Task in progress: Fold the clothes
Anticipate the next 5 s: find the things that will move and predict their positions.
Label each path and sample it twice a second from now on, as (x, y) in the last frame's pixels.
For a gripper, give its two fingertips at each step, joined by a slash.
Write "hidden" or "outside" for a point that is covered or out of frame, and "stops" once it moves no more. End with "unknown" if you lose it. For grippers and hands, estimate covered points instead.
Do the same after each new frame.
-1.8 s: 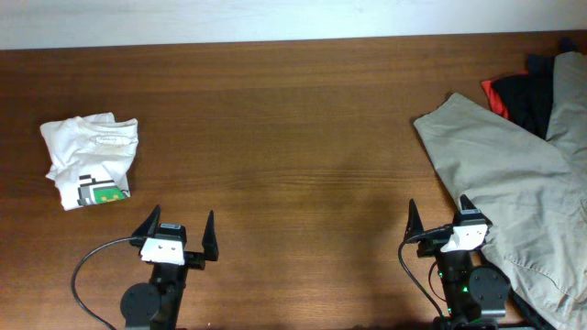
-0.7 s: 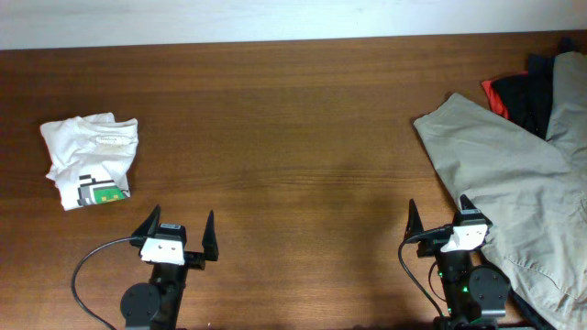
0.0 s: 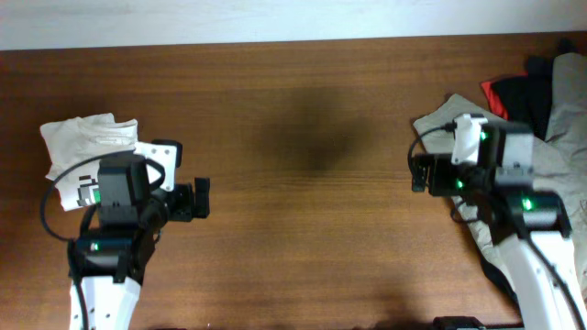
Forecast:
khaki shorts: (527, 188) (527, 188) (527, 188) (530, 186) (414, 180) (382, 180) (316, 163) (258, 146) (284, 151) (311, 157) (320, 160)
robot's left gripper: (159, 182)/(208, 186) (162, 183)/(210, 186) (162, 183)/(210, 186) (162, 183)/(210, 186) (162, 182)/(210, 185) (249, 217)/(285, 206) (255, 185)/(255, 185) (173, 219)/(212, 197) (183, 235)/(219, 215) (181, 232)/(218, 213) (197, 201)/(229, 179)
robot's right gripper: (412, 164)/(459, 163) (415, 156)/(446, 155) (422, 138)/(448, 138) (435, 143)/(435, 143) (277, 109)/(280, 106) (429, 123)/(483, 122) (429, 125)/(484, 125) (429, 133)/(484, 132) (356, 104)/(388, 110) (417, 122)/(418, 123) (468, 171)/(469, 171)

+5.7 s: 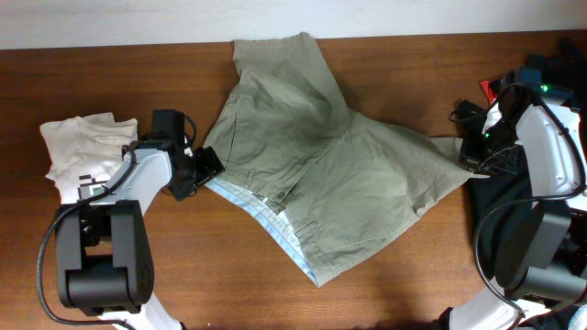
khaki shorts: (326, 165) (312, 154) (298, 143) (283, 131) (276, 167) (268, 171) (276, 169) (339, 154) (339, 71) (330, 88) (321, 145)
robot's left gripper: (194, 189)/(221, 171) (158, 110)/(158, 110) (222, 186)/(261, 173) (264, 187)/(279, 181) (204, 225)/(204, 225) (181, 233)/(181, 233) (182, 237)/(182, 237) (158, 154)/(158, 154) (210, 38)/(210, 38) (201, 97)/(201, 97) (216, 179)/(216, 179)
robot's right gripper: (470, 171)/(470, 171) (460, 169)/(460, 169) (423, 158)/(423, 158) (426, 159)/(426, 159) (425, 179)/(443, 182) (396, 245)/(412, 257) (394, 246)/(394, 246) (523, 150)/(523, 150) (490, 33)/(490, 33) (481, 119)/(482, 119) (495, 183)/(496, 183)

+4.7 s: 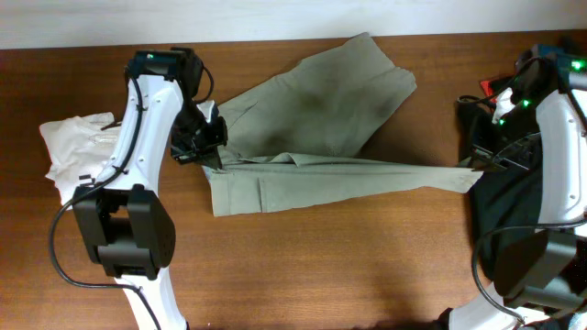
khaki shorts: (321, 138) (320, 149) (313, 148) (302, 145) (308, 149) (313, 153) (316, 156) (316, 156) (316, 156) (320, 155) (324, 156)
robot's left gripper: (220, 166)/(220, 166) (213, 210)/(213, 210) (199, 156)/(199, 156) (165, 164)/(200, 139) (183, 191)/(220, 168) (177, 210)/(216, 189) (177, 204)/(216, 183) (177, 203)/(216, 183) (177, 203)/(216, 182) (189, 187)/(226, 173) (237, 174)/(237, 174)
robot's right gripper: (472, 169)/(472, 169) (497, 178)/(497, 178) (416, 91)/(416, 91) (398, 101)/(435, 110) (402, 129)/(431, 133) (428, 196)/(438, 197) (408, 131)/(430, 135) (404, 130)/(413, 132) (405, 87)/(422, 90) (356, 134)/(374, 133) (329, 153)/(338, 151)

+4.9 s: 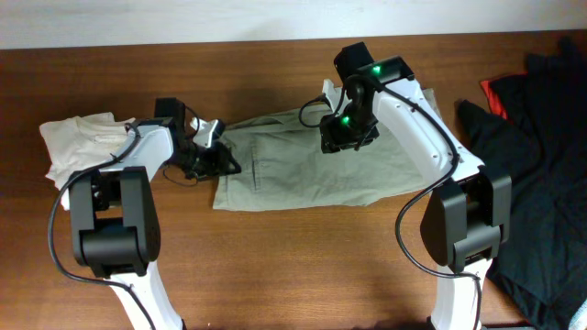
khaki shorts: (326, 154) (300, 164) (270, 173) (280, 176) (298, 182) (316, 188) (316, 189) (318, 190) (328, 189) (334, 191) (347, 204)
robot's left gripper: (233, 172)/(240, 171) (204, 158)/(204, 158) (205, 140)/(205, 140) (223, 145)/(223, 145) (318, 159)/(318, 159) (323, 158)/(346, 157) (260, 113)/(284, 108) (253, 170)/(276, 168) (258, 175)/(295, 170) (298, 137)/(326, 150) (334, 169)/(334, 169)
robot's right gripper: (324, 151)/(341, 147) (314, 187)/(317, 186) (254, 218)/(257, 216) (371, 186)/(377, 186) (372, 199)/(378, 199) (383, 201)/(390, 201) (366, 162)/(373, 161) (357, 231)/(364, 231) (400, 123)/(419, 123) (403, 129)/(434, 128) (405, 132)/(433, 132)

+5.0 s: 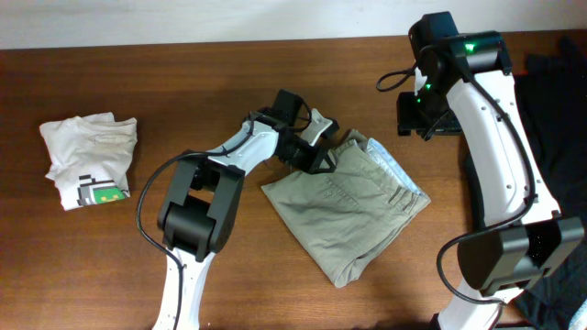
khaki shorts: (347, 204) (233, 154) (117, 154) (94, 154) stops
robot's left gripper: (334, 169)/(334, 169) (161, 85)/(161, 85) (15, 133)/(52, 109) (185, 102)/(223, 98) (199, 139)/(243, 143) (162, 209)/(215, 221) (163, 222)/(215, 233) (163, 223)/(215, 234) (163, 223)/(215, 234) (166, 225)/(217, 236) (160, 204)/(211, 210)
robot's right gripper: (405, 132)/(433, 132) (411, 131)/(439, 132) (411, 132)/(439, 132) (384, 99)/(432, 103) (416, 101)/(472, 106) (429, 220)/(481, 225) (429, 208)/(483, 210) (411, 201)/(460, 196) stops

